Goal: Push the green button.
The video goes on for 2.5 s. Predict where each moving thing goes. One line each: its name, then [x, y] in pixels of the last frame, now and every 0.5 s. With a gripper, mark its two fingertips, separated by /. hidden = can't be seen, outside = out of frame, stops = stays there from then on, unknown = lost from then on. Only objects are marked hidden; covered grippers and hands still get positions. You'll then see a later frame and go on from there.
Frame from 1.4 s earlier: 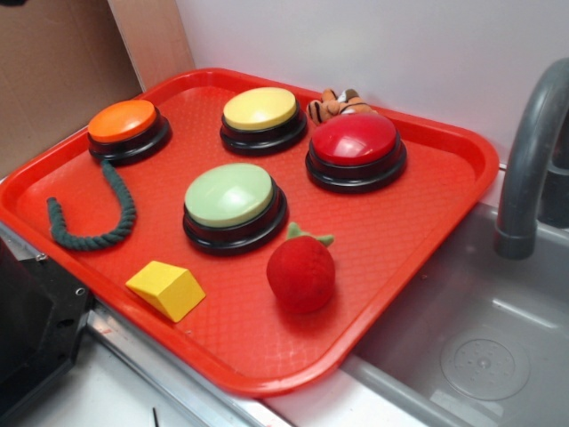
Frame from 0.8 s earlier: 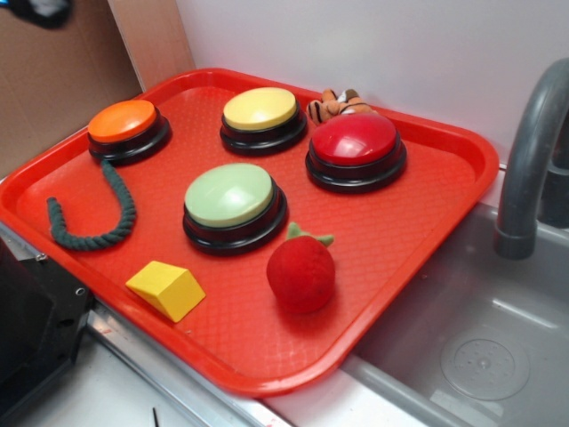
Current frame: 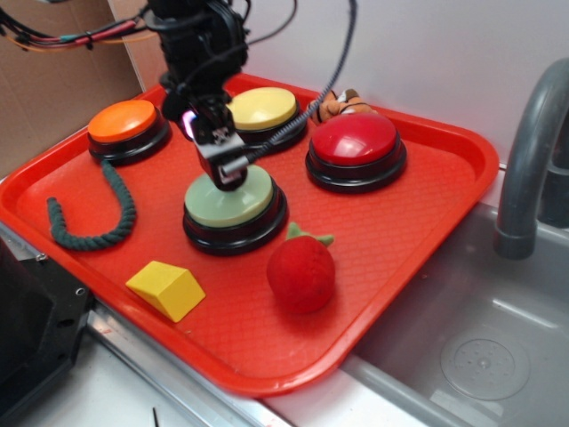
robot's right gripper: [201, 148]/[228, 183] [226, 175]/[247, 215] [214, 174]/[235, 214] [187, 153]/[214, 191] [188, 135]/[216, 174] [182, 126]/[212, 164]

